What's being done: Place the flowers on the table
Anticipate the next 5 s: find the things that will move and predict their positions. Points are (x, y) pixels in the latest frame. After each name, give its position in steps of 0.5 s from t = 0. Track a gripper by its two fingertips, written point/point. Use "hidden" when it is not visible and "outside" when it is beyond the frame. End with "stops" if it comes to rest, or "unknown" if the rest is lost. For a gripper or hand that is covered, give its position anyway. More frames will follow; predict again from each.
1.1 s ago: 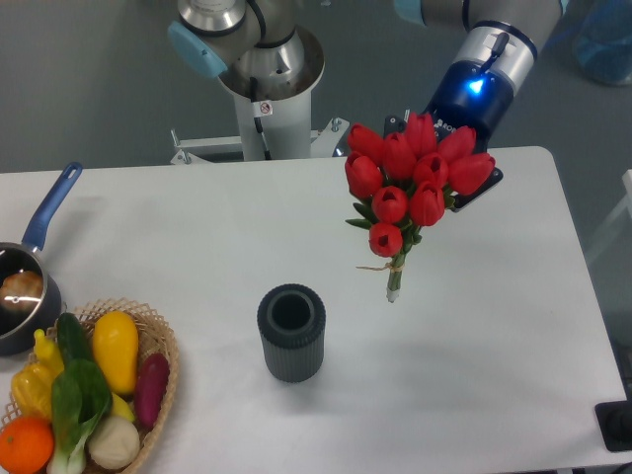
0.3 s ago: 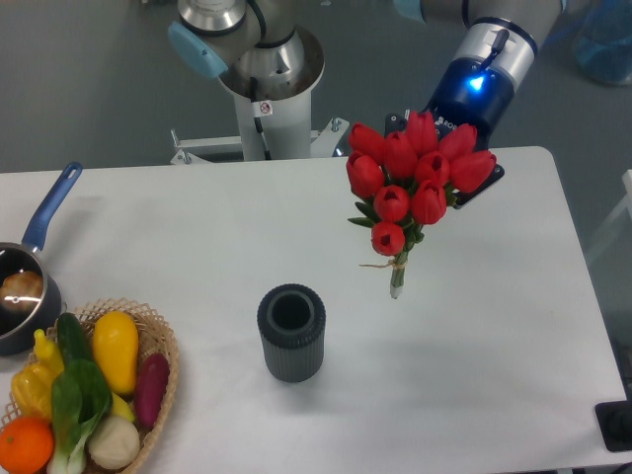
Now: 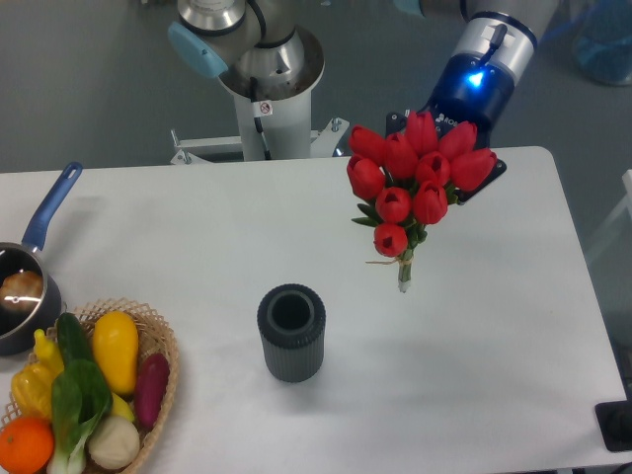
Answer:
red tulip bouquet: (412, 183) (415, 189) (418, 200) (404, 228) (415, 252) (418, 264) (422, 277) (421, 281) (418, 284) (416, 285) (414, 288)
gripper: (422, 229)/(391, 214) (433, 224)/(396, 210) (443, 222)/(410, 213) (436, 232)/(408, 225) (452, 252)/(427, 242) (452, 265)/(429, 254) (453, 272)/(431, 261) (452, 272)/(432, 260) (447, 276)/(428, 263) (447, 277)/(426, 264) (450, 280)/(422, 262)

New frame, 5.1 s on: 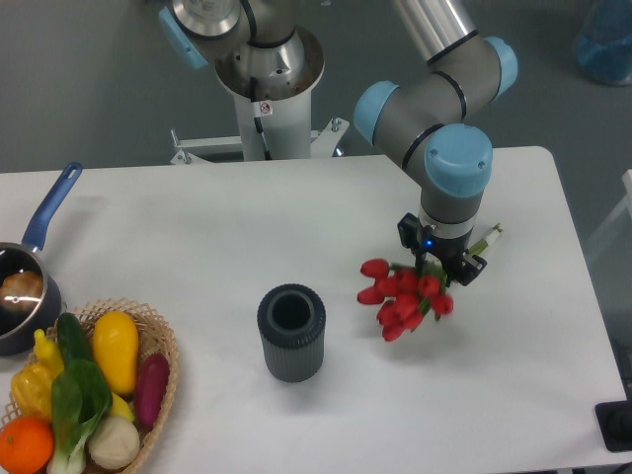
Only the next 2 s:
red tulip bouquet: (414, 289) (407, 291) (401, 292) stops
gripper: (450, 280)/(422, 262) (455, 285)/(416, 260) (459, 283)/(413, 254) (478, 280)/(425, 254) (502, 278)/(442, 253)

